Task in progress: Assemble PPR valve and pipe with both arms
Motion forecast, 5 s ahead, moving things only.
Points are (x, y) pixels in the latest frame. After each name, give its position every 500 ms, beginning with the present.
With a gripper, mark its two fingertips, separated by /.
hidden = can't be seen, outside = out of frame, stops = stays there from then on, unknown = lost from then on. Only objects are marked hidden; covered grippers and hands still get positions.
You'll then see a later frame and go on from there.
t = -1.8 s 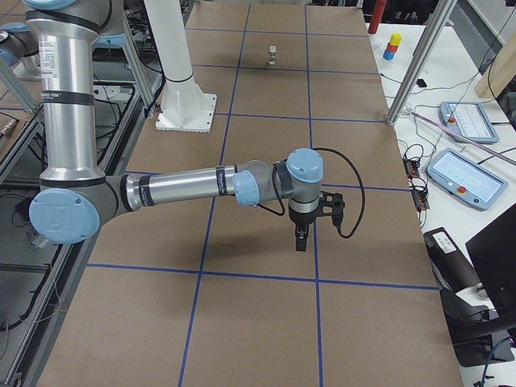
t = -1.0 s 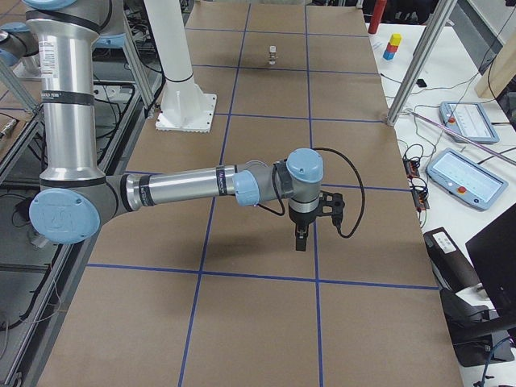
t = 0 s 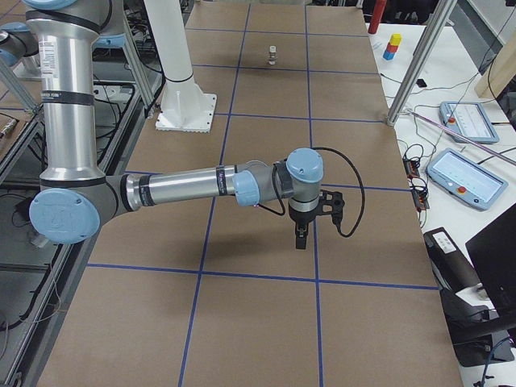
robot's left gripper: outside outside outside outside outside/(284, 3) (285, 8)/(284, 14) (281, 29)/(281, 37) (275, 41)/(274, 49) (274, 43)/(272, 52) (273, 45)/(272, 53) (271, 47)/(270, 54)

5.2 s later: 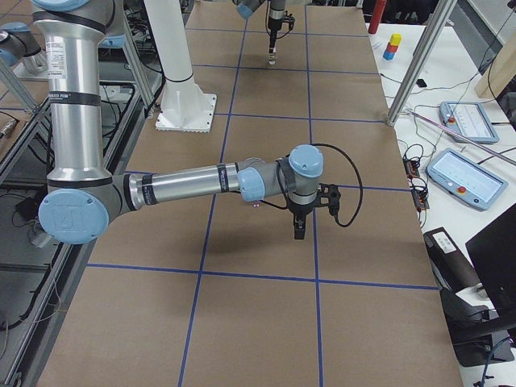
white PPR valve: (272, 55) (272, 55) (272, 55) (272, 55) (274, 58) (279, 65) (283, 72) (289, 82) (295, 94) (302, 106) (303, 109)
robot's left gripper: (271, 47)/(270, 54) (270, 47)/(269, 54) (271, 47)/(270, 55) (270, 49)/(270, 54) (270, 50)/(270, 53) (274, 50)/(274, 53) (280, 63)/(281, 65) (292, 82)/(293, 86) (300, 95)/(301, 99) (301, 101)/(302, 105) (301, 102)/(302, 107)

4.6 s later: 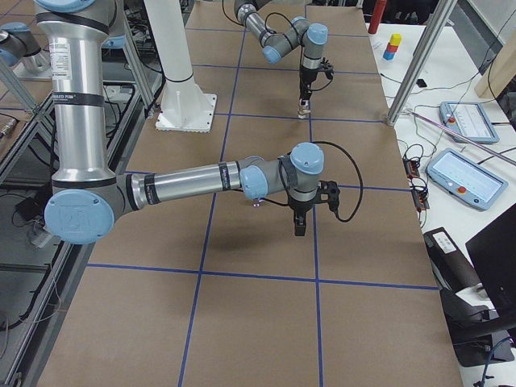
robot's left gripper: (301, 101)/(302, 106) (301, 102)/(302, 107) (300, 103)/(301, 107) (299, 103)/(300, 108) (299, 103)/(300, 109) (298, 101)/(301, 109) (296, 86)/(299, 93) (292, 61)/(293, 67) (290, 50)/(290, 55) stops
robot's right gripper: (297, 209)/(298, 233) (297, 209)/(299, 232) (297, 208)/(299, 232) (298, 207)/(300, 231) (298, 208)/(300, 232) (298, 208)/(300, 232) (295, 206)/(296, 229) (283, 183)/(284, 205) (267, 174)/(266, 194) (259, 182)/(259, 201) (259, 189)/(259, 206)

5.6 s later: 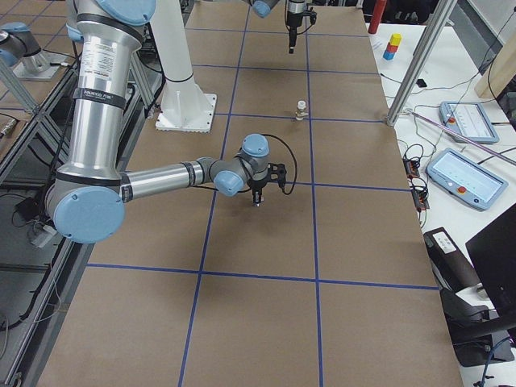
small metal pipe fitting: (257, 200) (268, 183) (278, 165) (289, 138) (300, 111) (306, 94) (306, 95) stops
robot's right gripper: (258, 194)/(258, 204) (257, 193)/(257, 199) (281, 158)/(281, 163) (307, 112)/(306, 117) (311, 92)/(310, 96) (306, 90)/(304, 94) (305, 92)/(304, 95) stops

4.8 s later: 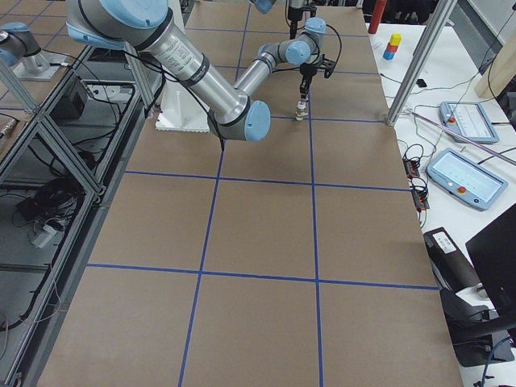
robot's left gripper: (291, 42)/(290, 48) (291, 42)/(290, 48) (291, 42)/(290, 48) (291, 42)/(290, 48) (290, 42)/(289, 47) (290, 41)/(289, 47) (290, 41)/(289, 46) (291, 38)/(290, 43) (294, 20)/(291, 26) (294, 1)/(290, 8) outside
robot's right gripper: (305, 95)/(303, 98) (304, 96)/(303, 99) (304, 97)/(303, 100) (304, 97)/(302, 101) (304, 97)/(302, 101) (304, 96)/(302, 101) (305, 90)/(301, 98) (305, 99)/(300, 113) (312, 140)/(311, 157) (306, 191)/(311, 213) (299, 213)/(302, 239)

